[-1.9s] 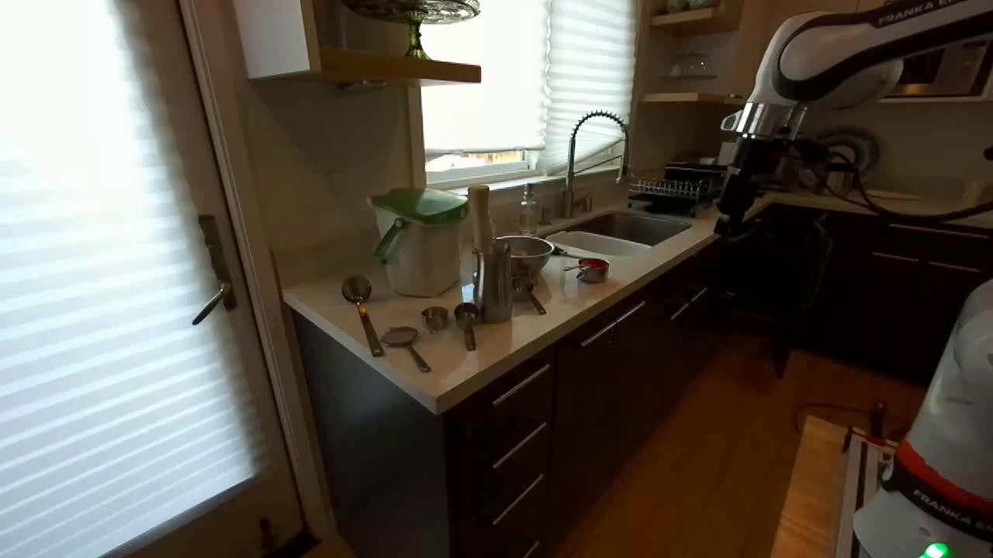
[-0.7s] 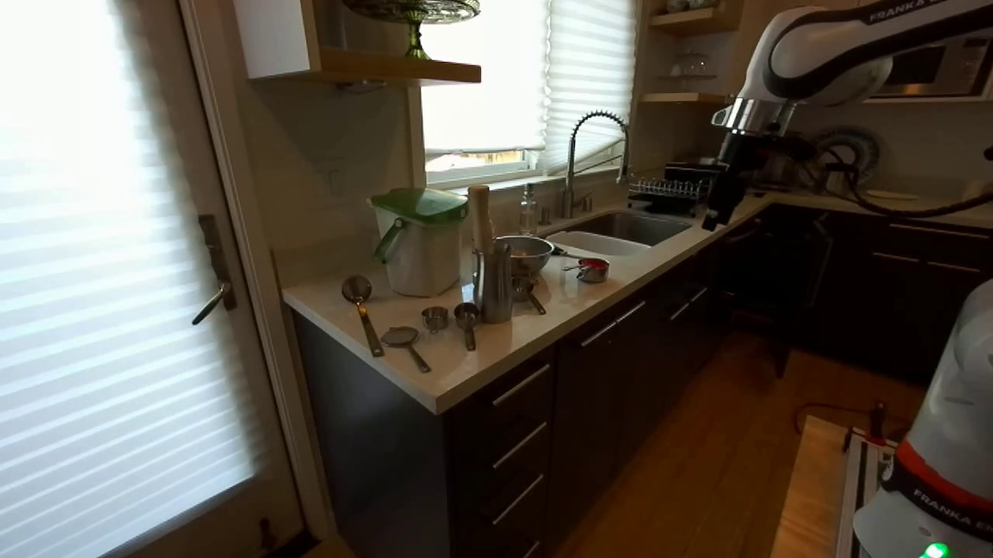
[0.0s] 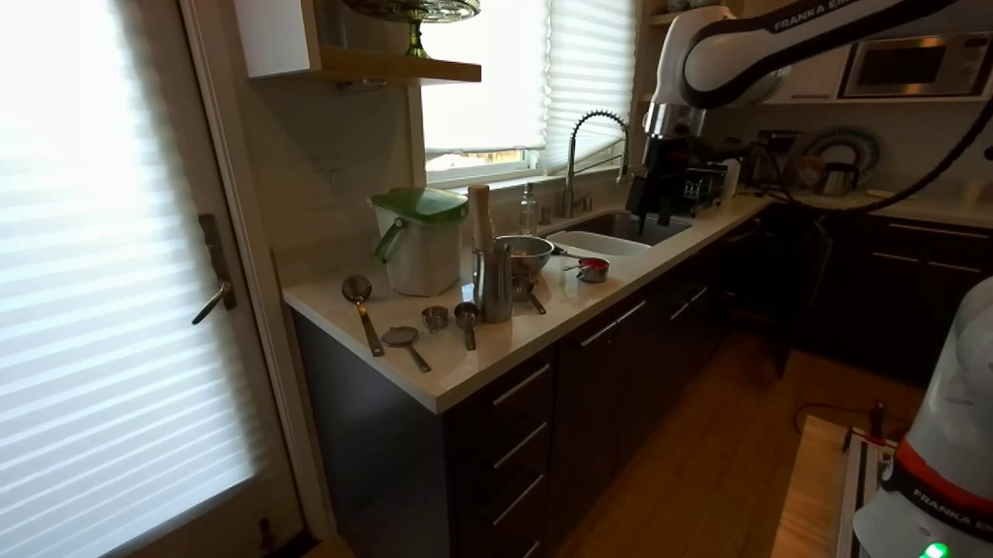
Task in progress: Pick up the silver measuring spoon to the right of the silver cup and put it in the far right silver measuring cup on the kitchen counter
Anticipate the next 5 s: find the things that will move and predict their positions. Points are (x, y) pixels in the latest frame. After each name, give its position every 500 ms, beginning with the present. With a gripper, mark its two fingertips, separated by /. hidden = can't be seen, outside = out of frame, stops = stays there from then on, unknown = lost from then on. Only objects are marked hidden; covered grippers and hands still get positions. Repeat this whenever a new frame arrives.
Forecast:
silver measuring spoon: (526, 293) (526, 293) (526, 293) (526, 293) (526, 293) (526, 293) (526, 293) (526, 293) (527, 292) (530, 286) (549, 273)
gripper: (662, 226)/(637, 235) (630, 234)/(597, 241) (596, 250)/(562, 254) (581, 269)/(550, 276) (578, 266)/(547, 273) (564, 278)/(535, 286) (555, 292)/(529, 298) (545, 297)/(528, 302) (538, 301)/(529, 303) (541, 294)/(534, 296) (558, 284)/(551, 285)

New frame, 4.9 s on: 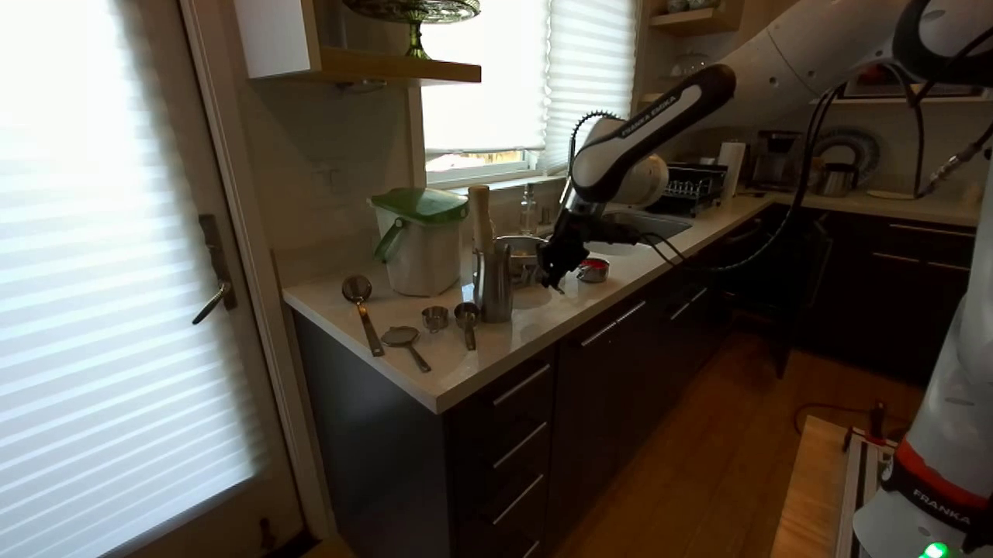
silver measuring spoon: (543, 274) (585, 264) (592, 260) (597, 256) (599, 253) (598, 252) (597, 254) (596, 260) stops
gripper: (552, 286)/(545, 286) (599, 271)/(591, 272) (612, 262)/(603, 262) (611, 261)/(602, 260) (614, 259)/(606, 259) (608, 257)/(600, 256) (602, 259)/(594, 258) (601, 262)/(593, 260) (603, 265)/(595, 263) (607, 265)/(591, 262) (616, 262)/(586, 257)

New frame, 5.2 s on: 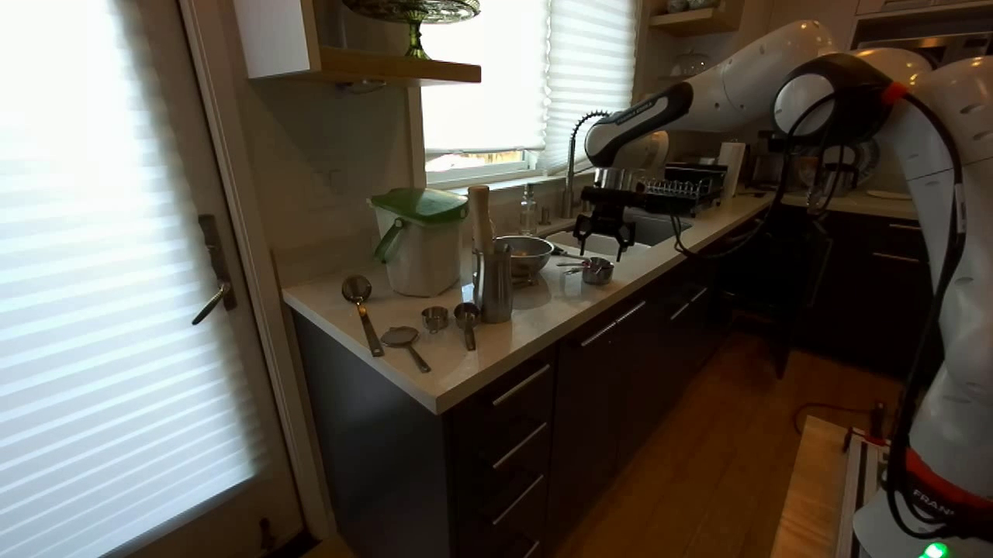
gripper: (618, 261)/(585, 256) (610, 266)/(579, 259) (605, 268)/(577, 259) (604, 274)/(577, 263) (602, 274)/(576, 262) (598, 273)/(575, 261) (592, 277)/(573, 266) (596, 276)/(573, 264) (602, 274)/(579, 262) stops

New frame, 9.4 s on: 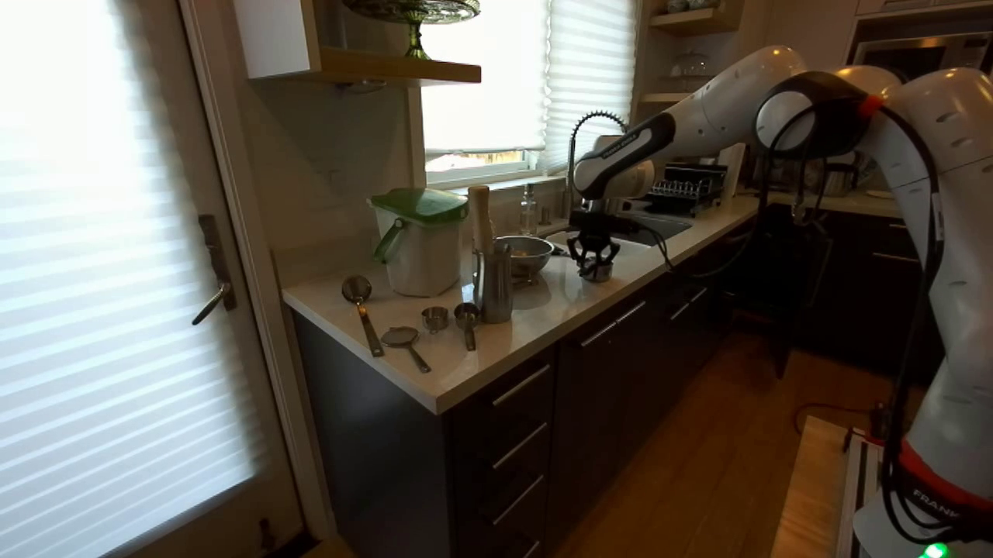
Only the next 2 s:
gripper: (596, 277)/(583, 275) (594, 276)/(587, 275) (603, 273)/(578, 269) (611, 251)/(577, 247) (633, 218)/(599, 222)

